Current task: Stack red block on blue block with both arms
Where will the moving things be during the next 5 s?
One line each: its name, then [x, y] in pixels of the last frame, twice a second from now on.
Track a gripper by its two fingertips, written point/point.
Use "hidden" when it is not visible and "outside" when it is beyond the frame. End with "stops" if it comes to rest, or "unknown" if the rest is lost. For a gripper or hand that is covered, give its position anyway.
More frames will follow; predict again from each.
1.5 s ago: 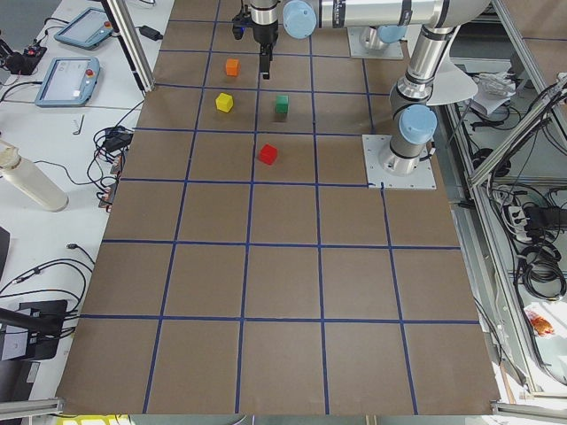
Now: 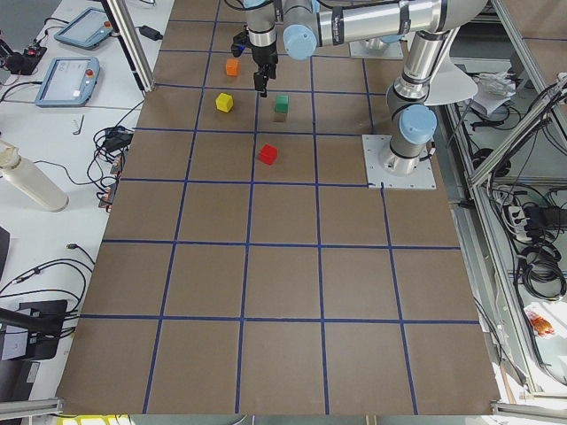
red block: [268, 155] [268, 155] [268, 155] [268, 155] [268, 155] [268, 155] [267, 153] [260, 140] [254, 108] [260, 90] [265, 75]
robot's left gripper: [265, 96]/[273, 79] [262, 114]/[273, 98] [262, 139]/[275, 124] [265, 151]/[279, 136] [262, 158]/[276, 143] [264, 163]/[277, 148] [265, 162]/[273, 153] [260, 149]/[267, 140] [254, 117]/[260, 108] [263, 90]/[266, 80] [269, 82]/[270, 72]

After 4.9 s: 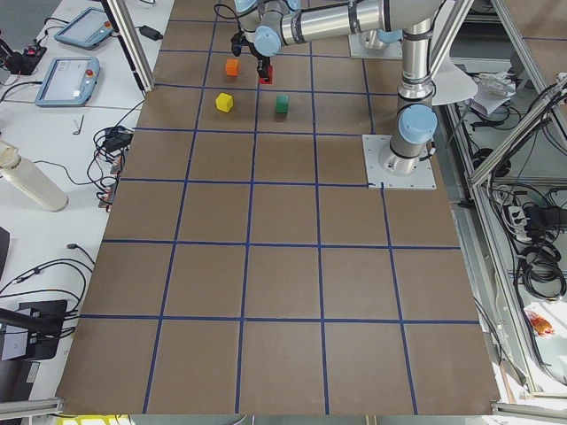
red block: [265, 75] [267, 75] [270, 77] [272, 80] stops
robot's left gripper: [268, 82]/[269, 72] [271, 80]/[272, 71] [273, 84]/[274, 74] [276, 86]/[277, 76] [274, 84]/[275, 69] [265, 77]/[267, 61] [254, 75]/[256, 60] [252, 82]/[255, 66] [262, 85]/[265, 68] [265, 82]/[269, 66] [266, 84]/[270, 67]
robot's right gripper: [274, 3]/outside [274, 3]/outside [274, 3]/outside [274, 3]/outside [274, 3]/outside [274, 3]/outside [275, 4]/outside [275, 7]/outside [272, 18]/[274, 6] [269, 41]/[271, 29] [264, 62]/[266, 50]

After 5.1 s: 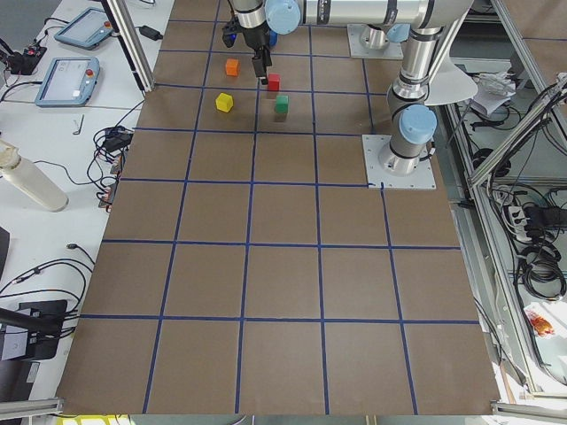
robot's right gripper: [264, 64]/[267, 52] [266, 74]/[269, 62] [270, 80]/[272, 68] [272, 85]/[274, 73] [274, 85]/[276, 78] [269, 80]/[270, 72] [257, 48]/[259, 41] [250, 23]/[254, 16] [255, 19]/[259, 12] [259, 24]/[264, 18] [262, 27]/[267, 21]

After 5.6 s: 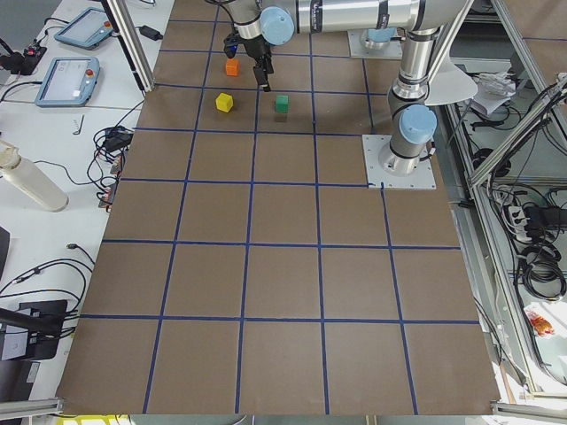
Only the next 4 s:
robot's left gripper: [269, 91]/[272, 75] [269, 91]/[272, 75] [269, 92]/[272, 75] [270, 92]/[273, 76] [270, 92]/[273, 76] [268, 92]/[271, 75] [262, 85]/[263, 69] [270, 65]/[271, 49] [276, 63]/[278, 46]
robot's right gripper: [264, 28]/[269, 21] [265, 28]/[269, 22] [266, 29]/[270, 22] [267, 28]/[271, 22] [267, 29]/[272, 21] [260, 19]/[267, 9] outside outside outside

